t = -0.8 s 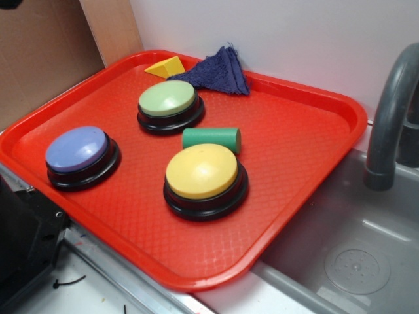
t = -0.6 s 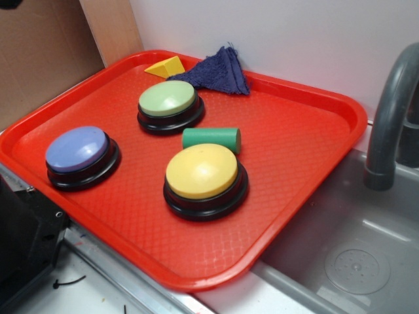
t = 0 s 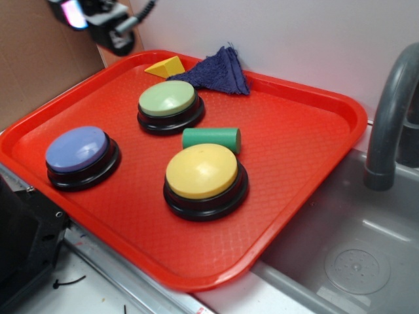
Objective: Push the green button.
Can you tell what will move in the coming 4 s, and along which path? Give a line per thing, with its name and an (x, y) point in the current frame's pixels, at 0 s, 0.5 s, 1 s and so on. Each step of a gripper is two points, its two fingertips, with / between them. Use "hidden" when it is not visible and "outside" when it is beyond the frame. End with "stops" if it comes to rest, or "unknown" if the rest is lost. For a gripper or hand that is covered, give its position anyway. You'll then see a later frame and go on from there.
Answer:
robot's right gripper: (88, 29)/(123, 47) (152, 64)/(184, 81) (146, 84)/(178, 97) (160, 90)/(191, 104) (138, 91)/(170, 107) (124, 76)/(157, 88) (112, 62)/(149, 73) (100, 53)/(137, 63) (99, 48)/(136, 57)

